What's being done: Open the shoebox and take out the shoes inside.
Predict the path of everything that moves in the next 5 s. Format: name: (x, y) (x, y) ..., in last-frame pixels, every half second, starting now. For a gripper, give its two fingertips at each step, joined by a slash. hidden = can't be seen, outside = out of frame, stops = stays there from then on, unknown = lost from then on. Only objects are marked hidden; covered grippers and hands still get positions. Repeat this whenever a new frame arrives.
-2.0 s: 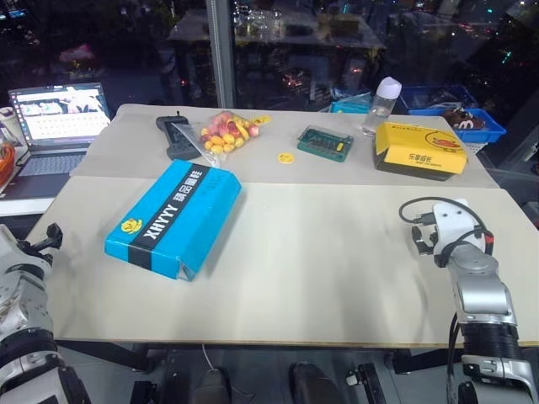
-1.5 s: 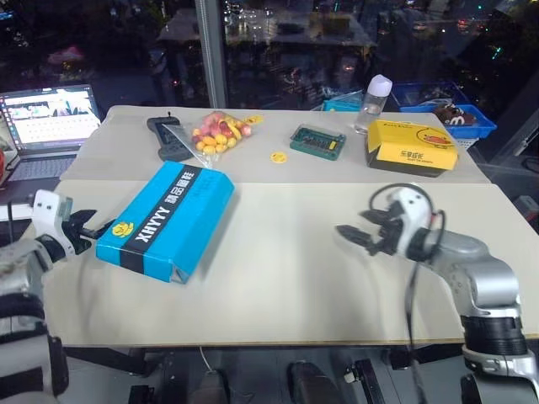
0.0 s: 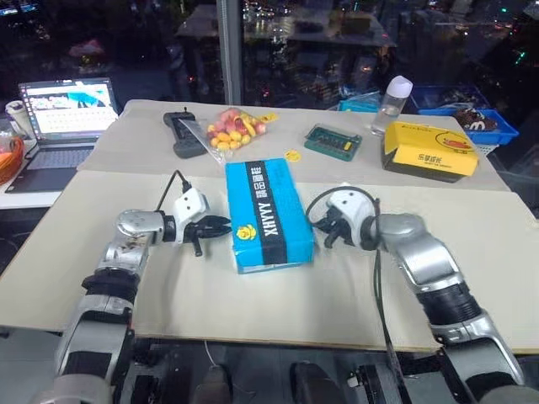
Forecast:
blue shoebox: (269, 215) (268, 215) (267, 215) (267, 215) (261, 211) (250, 209) (222, 216) (229, 220) (226, 221) stops
left gripper: (232, 229)/(231, 221) (220, 251)/(217, 243) (208, 273)/(203, 265) (197, 292)/(191, 284) (195, 298)/(190, 289) (192, 304)/(187, 295) (188, 295)/(182, 286) (157, 256)/(150, 246) (167, 238)/(161, 229) (174, 223)/(171, 215) (176, 225)/(172, 216)
right gripper: (310, 225)/(314, 222) (311, 232)/(314, 229) (311, 239)/(315, 235) (311, 250)/(314, 245) (307, 222)/(309, 215) (270, 201)/(274, 191) (175, 146)/(180, 137) (219, 174)/(228, 161) (234, 208)/(237, 182) (248, 236)/(246, 199) (249, 235)/(250, 206)

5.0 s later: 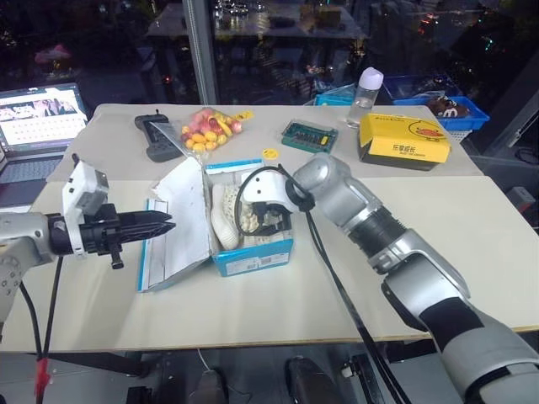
blue shoebox: (224, 221) (224, 221) (225, 221) (229, 221) (232, 221) (231, 215) (230, 219) (227, 223) (223, 229) (255, 225) (267, 223)
cream baby shoe: (264, 219) (264, 219) (264, 219) (268, 218) (270, 218) (269, 205) (262, 196) (254, 185) (241, 153) (293, 126) (352, 153)
cream baby shoe: (231, 216) (231, 216) (232, 216) (236, 215) (237, 215) (235, 202) (231, 202) (224, 201) (225, 207) (273, 221) (289, 224)
left gripper: (176, 225)/(172, 216) (176, 229)/(173, 221) (175, 228)/(171, 221) (176, 231)/(172, 223) (177, 228)/(173, 220) (179, 225)/(174, 216) (181, 224)/(177, 216) (182, 223)/(179, 215) (184, 223)/(180, 215) stops
right gripper: (249, 235)/(250, 206) (247, 235)/(250, 206) (235, 247)/(238, 224) (252, 238)/(252, 221) (259, 234)/(259, 226) (253, 189)/(258, 182) (251, 176)/(255, 169) (249, 158)/(252, 153) (248, 128)/(250, 121) (304, 99)/(307, 93) (361, 140)/(365, 135)

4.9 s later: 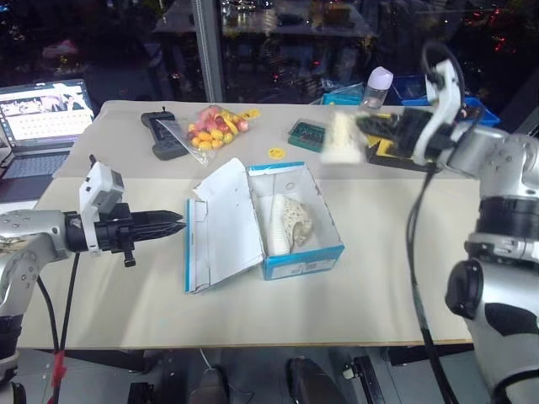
cream baby shoe: (344, 137) (380, 216) (382, 216) (387, 219) (387, 221) (386, 221) (387, 221) (394, 221) (392, 219) stops
cream baby shoe: (289, 225) (291, 223) (284, 221) (291, 222) (292, 222) (287, 222) (274, 184) (342, 125) (416, 172) (439, 208) (442, 231)
left gripper: (186, 225)/(183, 216) (188, 225)/(184, 216) (195, 221)/(191, 214) (194, 223)/(191, 215) (194, 226)/(191, 217) stops
right gripper: (355, 124)/(358, 119) (387, 205)/(391, 200) (375, 173)/(407, 156) (324, 214)/(344, 189) (300, 229)/(311, 206) (297, 222)/(304, 211) (289, 178)/(295, 174) (365, 116)/(371, 112) (434, 164)/(439, 160) (451, 195)/(455, 191) (446, 213)/(449, 206)

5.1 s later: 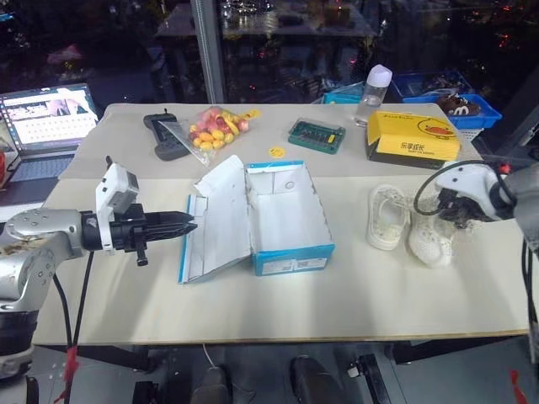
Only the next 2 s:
left gripper: (198, 226)/(195, 217) (198, 226)/(195, 217) (198, 221)/(195, 214) (152, 225)/(145, 222) (105, 228)/(95, 229)
right gripper: (437, 214)/(440, 206) (450, 203)/(467, 174) (388, 203)/(408, 185) (395, 215)/(414, 204) (401, 227)/(421, 224)

